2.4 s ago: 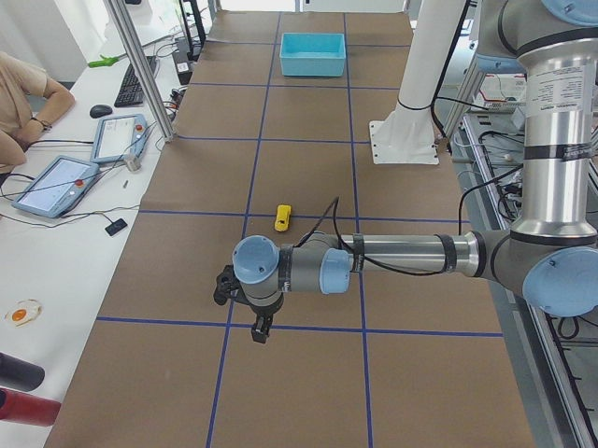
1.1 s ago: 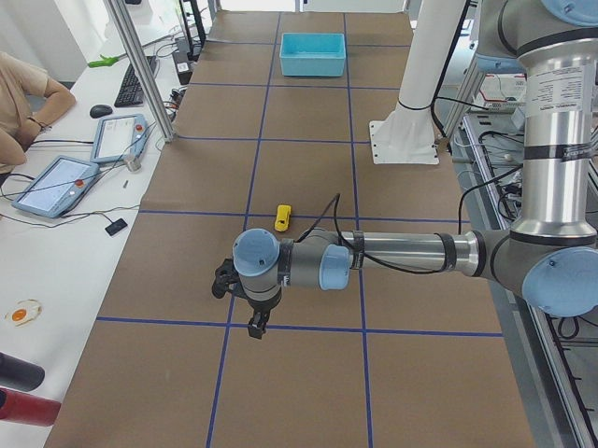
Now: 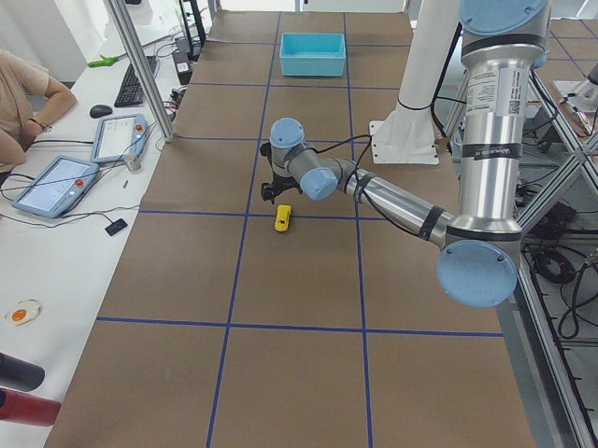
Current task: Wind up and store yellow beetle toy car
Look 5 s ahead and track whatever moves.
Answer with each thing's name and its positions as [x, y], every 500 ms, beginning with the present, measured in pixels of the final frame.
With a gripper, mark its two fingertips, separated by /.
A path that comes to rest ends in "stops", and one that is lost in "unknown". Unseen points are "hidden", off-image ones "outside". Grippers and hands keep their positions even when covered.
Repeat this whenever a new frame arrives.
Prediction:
robot's left gripper: [272, 202]/[298, 193] [283, 198]/[308, 199] [282, 201]/[306, 204] [270, 207]/[294, 212] stops

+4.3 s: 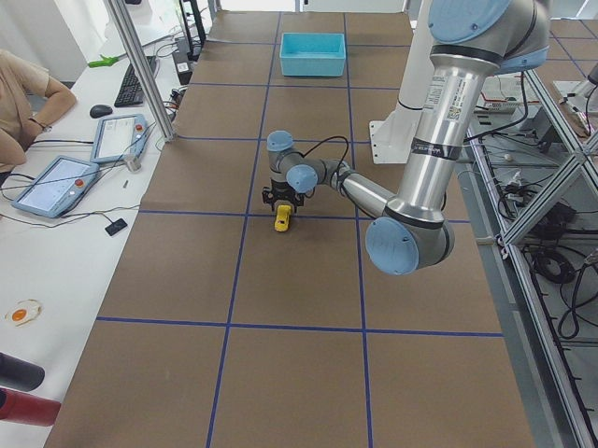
yellow beetle toy car: [282, 217] [282, 217] [282, 217] [283, 217] [284, 214] [284, 206] [285, 201] stops
robot's left gripper: [274, 210]/[295, 212] [276, 211]/[295, 212] [276, 210]/[294, 212] [278, 211]/[292, 212] [279, 210]/[291, 211] [278, 201]/[291, 203] [279, 192]/[292, 193] [278, 188]/[291, 189] [278, 192]/[291, 193] stops

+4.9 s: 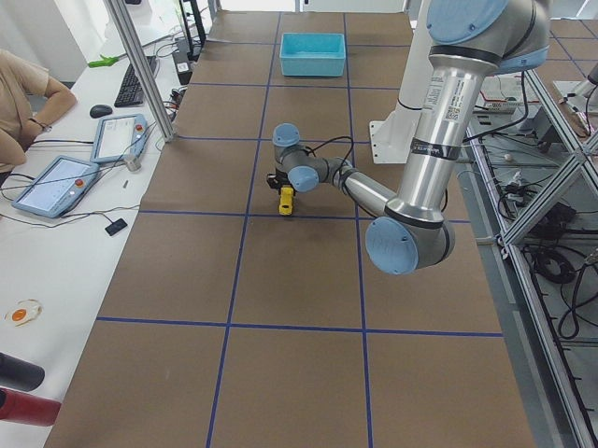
yellow beetle toy car: [286, 201] [286, 203] [287, 205] [287, 207] [288, 210] [291, 213] [293, 212] [294, 210] [296, 208] [298, 190] [301, 170]
robot's left gripper: [281, 193]/[293, 194] [281, 196]/[293, 197] [281, 198]/[293, 199] [282, 200]/[294, 201] [283, 202]/[295, 203] [286, 206]/[298, 207] [288, 209]/[300, 210] [289, 212]/[302, 213] [285, 210]/[308, 213] stops

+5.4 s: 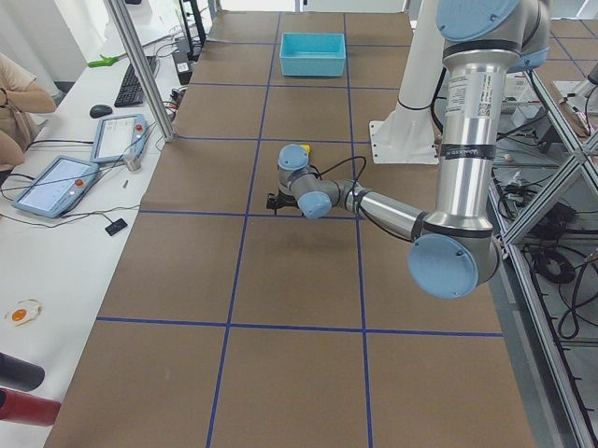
robot's left gripper: [277, 212]/[301, 213] [264, 226]/[290, 224] [247, 253]/[275, 243] [245, 290]/[267, 268] [249, 317]/[263, 285] [253, 324]/[265, 291] [254, 324]/[265, 291] [257, 327]/[268, 294] [259, 331]/[270, 298] stops
robot's right gripper: [308, 8]/[307, 1] [301, 6]/outside [287, 3]/outside [272, 17]/[263, 9] [264, 37]/[251, 27] [270, 53]/[256, 44] [271, 56]/[257, 47] [270, 55]/[254, 47] [282, 70]/[265, 64] [297, 88]/[277, 83] [305, 112]/[284, 108]

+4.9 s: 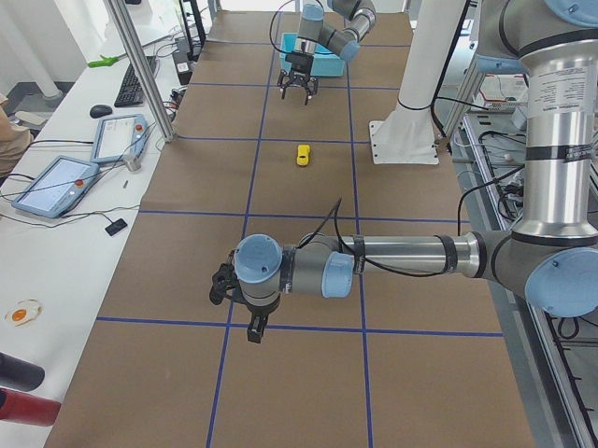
yellow beetle toy car: [303, 155] [303, 155] [303, 155] [303, 155] [303, 155] [303, 155] [301, 152] [297, 145] [293, 138] [291, 120] [292, 83]
robot's right gripper: [305, 105]/[283, 100] [307, 126]/[285, 122] [310, 141]/[288, 139] [319, 147]/[298, 146] [321, 148]/[300, 147] [320, 151]/[299, 150] [318, 155]/[298, 154] [316, 156]/[299, 155] [307, 151]/[296, 150] [288, 114]/[278, 112] [288, 72]/[279, 70]

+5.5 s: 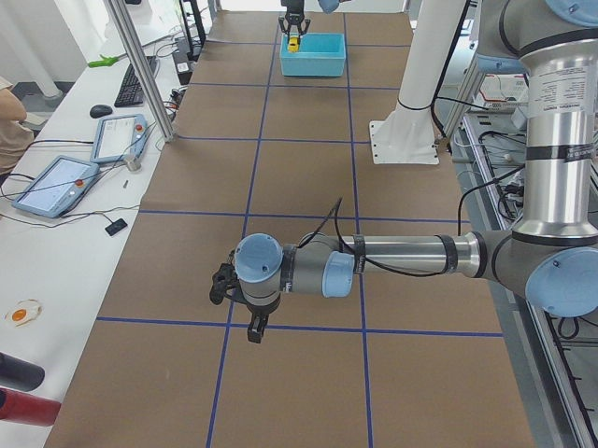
yellow beetle toy car: [293, 44] [303, 39] [309, 37] [309, 42] [309, 46] [310, 48] [311, 50] [312, 51] [313, 52] [312, 55] [311, 57]
robot's right gripper: [300, 47]/[290, 46] [313, 37]/[304, 37] [315, 41]/[307, 42] [315, 46]/[307, 46] [315, 48]/[307, 49] [316, 51]/[307, 52] [316, 53]/[309, 54] [318, 55]/[310, 56] [319, 57]/[312, 58] [321, 55]/[307, 57] [319, 48]/[302, 49]

